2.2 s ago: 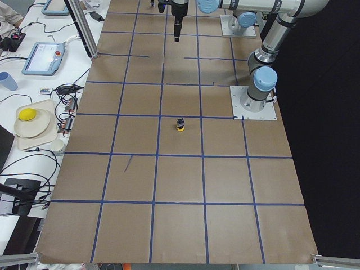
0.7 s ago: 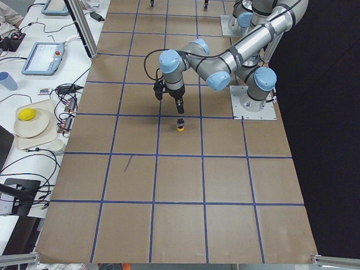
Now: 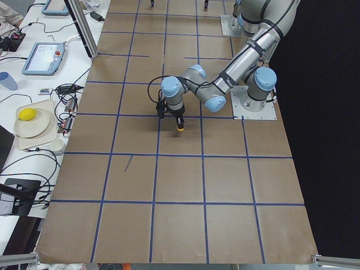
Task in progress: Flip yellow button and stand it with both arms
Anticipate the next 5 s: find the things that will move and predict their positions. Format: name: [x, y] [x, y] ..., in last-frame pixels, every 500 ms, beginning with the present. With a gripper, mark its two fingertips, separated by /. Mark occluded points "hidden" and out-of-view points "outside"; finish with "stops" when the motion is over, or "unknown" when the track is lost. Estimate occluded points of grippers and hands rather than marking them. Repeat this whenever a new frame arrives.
yellow push button with black body: [181, 125] hidden hidden hidden [174, 23] hidden hidden hidden hidden hidden hidden
left gripper: [181, 125]/[181, 123] [178, 101]/[178, 99] [176, 77]/[176, 75] [173, 52]/[174, 50] [173, 25]/[177, 24] outside outside outside outside outside outside

